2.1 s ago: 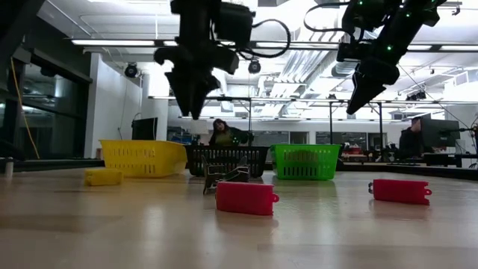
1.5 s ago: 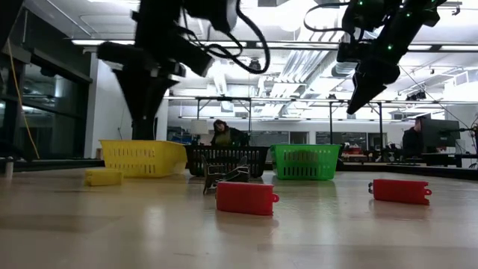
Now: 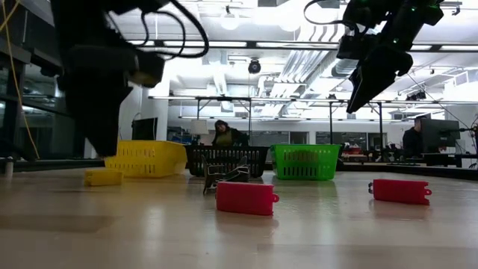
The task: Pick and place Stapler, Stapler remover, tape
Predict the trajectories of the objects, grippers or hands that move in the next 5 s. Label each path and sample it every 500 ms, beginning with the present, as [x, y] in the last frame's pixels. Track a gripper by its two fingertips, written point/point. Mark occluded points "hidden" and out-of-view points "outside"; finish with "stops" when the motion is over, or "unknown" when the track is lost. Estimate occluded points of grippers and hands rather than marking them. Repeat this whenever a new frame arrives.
small yellow case: [104, 177] [104, 177] [136, 157] [168, 137] [198, 120] [220, 119] [219, 129] [221, 141] [223, 143] hidden hidden
robot's left gripper: [107, 156]/[112, 155] [102, 171]/[109, 172] [101, 184]/[107, 188] [111, 184]/[112, 185] [212, 116]/[213, 117] [223, 120]/[224, 121] [220, 133]/[218, 135] [224, 142]/[221, 144] [227, 147]/[223, 149] [230, 146]/[222, 151] [224, 139]/[215, 145]
robot's right gripper: [351, 112]/[348, 113] [351, 112]/[348, 113] [351, 111]/[347, 113] [351, 111]/[347, 113] [350, 111]/[347, 113] [351, 112]/[348, 113] [352, 112]/[348, 113] [352, 112]/[347, 113] [352, 112]/[348, 113] [351, 112]/[347, 113] [364, 114]/[362, 118]

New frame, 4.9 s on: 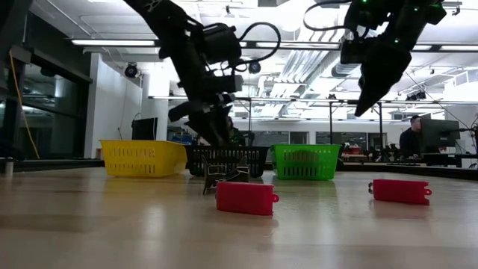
red silicone case: [400, 191] [400, 191] [400, 191] [400, 191] [400, 191] [398, 191] [397, 191] [395, 192] [327, 163] [245, 131] [242, 136]
robot's left gripper: [227, 142]/[219, 148] [219, 120]/[209, 127] [201, 106]/[186, 111] [170, 84]/[153, 90] [158, 73]/[140, 80] stops
robot's right gripper: [357, 113]/[356, 117] [385, 123]/[386, 129] [404, 111]/[399, 127] [418, 161]/[408, 166] [433, 205]/[426, 199] [408, 213]/[407, 204] [386, 207]/[390, 198] [391, 208]/[392, 204] [333, 166]/[334, 165] [237, 132]/[239, 132] [238, 138]/[239, 138]

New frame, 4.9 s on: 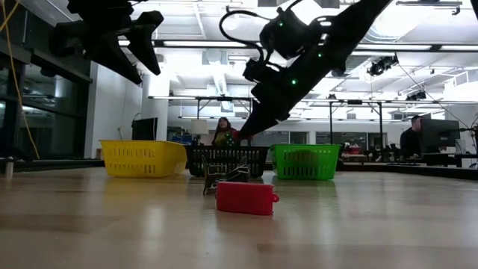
yellow rounded rectangular case: hidden hidden hidden hidden hidden hidden hidden hidden [163, 107] [238, 81] [243, 77]
robot's left gripper: [160, 74]/[142, 82] [157, 76]/[142, 82] [154, 78]/[140, 83] [123, 97]/[104, 94] [48, 136]/[13, 129] outside outside [15, 176]/[7, 177] [178, 105]/[176, 106] [244, 84]/[243, 84] [249, 80]/[249, 80]
robot's right gripper: [238, 138]/[239, 137] [239, 139]/[240, 138] [239, 139]/[240, 137] [252, 106]/[252, 106] [271, 103]/[269, 103] [279, 108]/[275, 107] [286, 111]/[280, 109] [301, 116]/[291, 113] [317, 110]/[295, 98] [297, 82]/[279, 61] [274, 69]/[257, 46]

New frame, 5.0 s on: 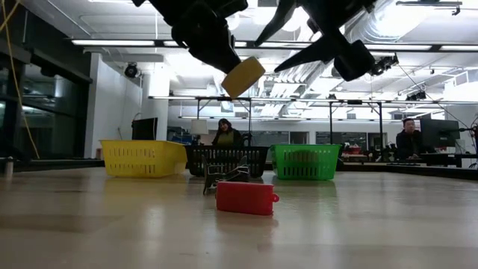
yellow rounded rectangular case: [243, 77] [242, 78] [238, 80] [238, 80] [238, 80] [246, 91] [268, 105] [292, 120] [316, 134] [326, 139] [326, 144]
robot's left gripper: [249, 80]/[249, 80] [249, 80]/[248, 80] [246, 83]/[245, 83] [246, 83]/[245, 83] [246, 83]/[245, 83] [249, 75]/[244, 74] [226, 69]/[221, 73] [219, 72]/[214, 77] [217, 73]/[212, 78] [215, 74]/[209, 79] [214, 75]/[208, 80]
robot's right gripper: [274, 69]/[257, 46] [262, 84]/[244, 61] [255, 84]/[239, 61] [254, 77]/[243, 62] [253, 76]/[244, 63] [259, 84]/[250, 73] [293, 113]/[284, 105] [325, 131]/[314, 126] [325, 128]/[314, 124] [337, 135]/[325, 132] [335, 141]/[323, 138]

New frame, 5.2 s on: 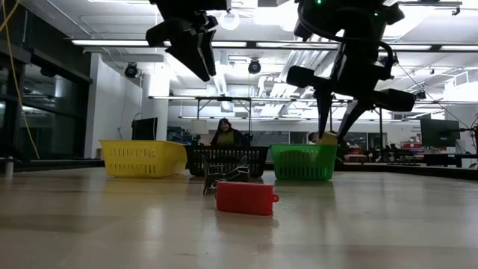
black metal binder clip: [226, 178] [226, 178] [226, 178] [226, 178] [226, 178] [226, 178] [226, 178] [226, 178] [226, 178] [226, 178] [252, 177]
robot's left gripper: [214, 75]/[208, 80] [214, 75]/[208, 80] [214, 75]/[208, 80] [207, 79]/[200, 83] [194, 114]/[178, 118] [216, 133]/[195, 140] [225, 155]/[201, 165] [227, 154]/[200, 165] [228, 148]/[199, 160] [228, 162]/[198, 175] [236, 159]/[206, 173]
robot's right gripper: [336, 144]/[323, 141] [331, 145]/[316, 141] [331, 145]/[311, 138] [324, 115]/[308, 104] [344, 94]/[333, 87] [351, 93]/[338, 89] [361, 96]/[347, 93] stops

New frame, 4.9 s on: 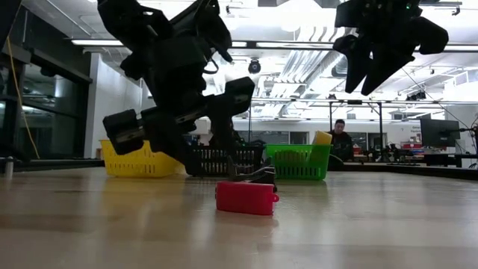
robot's left gripper: [235, 160]/[205, 174] [248, 149]/[218, 164] [259, 162]/[232, 176] [258, 159]/[228, 172] [267, 152]/[242, 165] [278, 112]/[271, 116] [248, 117]/[255, 105] [236, 121]/[266, 110] [272, 167]/[320, 145] [233, 180]/[286, 163] [228, 191]/[289, 174]
robot's right gripper: [364, 95]/[349, 94] [365, 82]/[353, 89] [373, 76]/[358, 85] [376, 77]/[360, 85] [376, 77]/[360, 85] [388, 82]/[371, 90] [416, 102]/[399, 101] [420, 99]/[406, 92] [441, 82]/[422, 80] [462, 74]/[438, 74] [466, 77]/[441, 76]

